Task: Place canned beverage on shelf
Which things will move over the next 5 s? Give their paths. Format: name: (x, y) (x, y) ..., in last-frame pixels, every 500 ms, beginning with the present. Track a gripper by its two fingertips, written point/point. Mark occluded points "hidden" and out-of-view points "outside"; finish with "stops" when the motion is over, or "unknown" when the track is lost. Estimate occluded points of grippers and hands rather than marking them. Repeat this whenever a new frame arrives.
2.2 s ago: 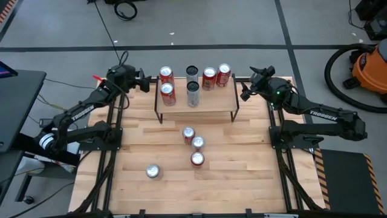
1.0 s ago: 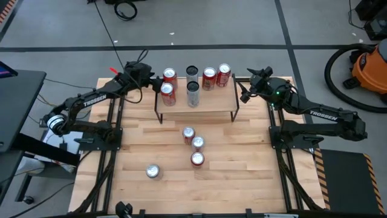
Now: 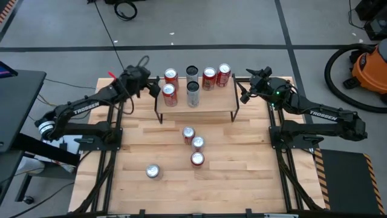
robot's left gripper: (148, 70)/(160, 80) (150, 76)/(162, 87) (155, 77)/(166, 88) (159, 75)/(169, 87) (163, 75)/(172, 88) (160, 75)/(169, 88) (149, 72)/(160, 84) (149, 73)/(161, 83) (145, 66)/(158, 73) (153, 66)/(165, 74) (157, 68)/(169, 76)

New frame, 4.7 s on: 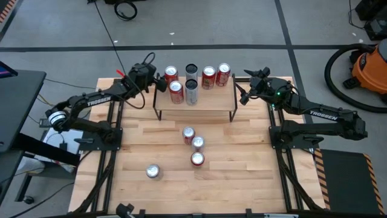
red soda can: (172, 77) (174, 78) (175, 78) (175, 78) (178, 79) (178, 79) (179, 79) (181, 80) (182, 80) stops
red soda can: (177, 93) (177, 93) (177, 93) (177, 93) (179, 94) (180, 94) (180, 94) (181, 94) (183, 94) stops
slim silver can with black lid: (191, 93) (191, 93) (191, 93) (191, 93) (192, 93) (192, 93) (193, 93) (195, 93) (197, 93) stops
robot's left gripper: (155, 67)/(166, 75) (157, 68)/(169, 76) (157, 68)/(169, 76) (158, 68)/(170, 76) (161, 69)/(173, 77) (158, 66)/(170, 75) (160, 68)/(172, 76) (162, 69)/(174, 77) (166, 70)/(178, 78) (161, 68)/(174, 77) (165, 68)/(177, 78)

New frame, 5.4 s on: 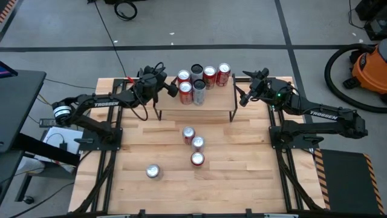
robot's left gripper: (166, 68)/(178, 77) (166, 68)/(178, 77) (165, 67)/(177, 76) (163, 72)/(174, 85) (166, 99)/(175, 114) (168, 112)/(174, 127) (177, 129)/(181, 142) (171, 151)/(173, 164) (152, 161)/(156, 174) (139, 169)/(145, 181) (140, 176)/(148, 186)
robot's right gripper: (233, 84)/(242, 72) (233, 84)/(242, 72) (233, 84)/(242, 72) (232, 85)/(241, 73) (229, 92)/(237, 79) (225, 108)/(233, 94) (225, 121)/(232, 106) (224, 124)/(231, 109) (224, 124)/(231, 109) (224, 124)/(230, 108) (223, 119)/(231, 103)

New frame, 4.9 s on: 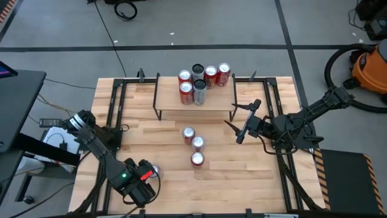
silver soda can: (154, 173) (154, 172) (156, 169) (156, 168) (157, 168) hidden hidden hidden hidden (164, 99) (166, 89)
robot's left gripper: (140, 176)/(147, 187) (139, 166)/(147, 175) (137, 151)/(146, 160) (139, 159)/(147, 169) (147, 166)/(156, 178) (152, 159)/(163, 170) (151, 158)/(162, 169) (154, 149)/(159, 161) (160, 120)/(162, 133) (163, 90)/(163, 103) (165, 81)/(167, 93)
robot's right gripper: (224, 120)/(231, 104) (222, 117)/(229, 101) (221, 118)/(229, 101) (221, 118)/(229, 101) (221, 119)/(228, 102) (221, 119)/(228, 102) (221, 119)/(228, 102) (221, 120)/(227, 103) (219, 126)/(224, 110) (219, 121)/(225, 105) (219, 110)/(225, 95)

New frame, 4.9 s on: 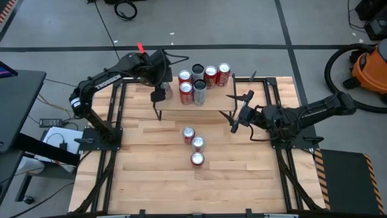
silver soda can: (166, 90) (166, 88) (167, 87) (166, 87) (165, 84) stops
robot's left gripper: (164, 81)/(165, 93) (166, 76)/(168, 91) (169, 69)/(171, 86) (161, 69)/(164, 85) (155, 65)/(159, 82) (149, 61)/(155, 77) (148, 63)/(154, 79) (148, 75)/(154, 89) (146, 75)/(152, 89) (148, 74)/(156, 87) (150, 70)/(158, 83)

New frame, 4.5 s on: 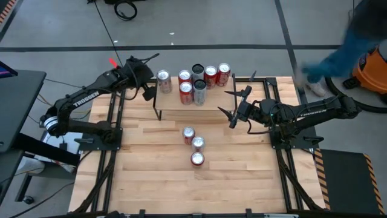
robot's left gripper: (148, 74)/(156, 87) (150, 70)/(158, 83) (152, 70)/(160, 82) (156, 77)/(162, 90) (159, 72)/(166, 85) (163, 72)/(170, 85) (162, 69)/(170, 82) (159, 71)/(167, 84) (162, 93)/(167, 108) (169, 116)/(174, 131) (178, 131)/(183, 147)
robot's right gripper: (218, 107)/(224, 92) (218, 107)/(224, 92) (218, 107)/(224, 92) (218, 107)/(224, 92) (218, 107)/(224, 91) (218, 107)/(224, 91) (218, 107)/(224, 91) (218, 107)/(224, 91) (217, 108)/(224, 92) (214, 121)/(218, 105) (207, 134)/(208, 118)

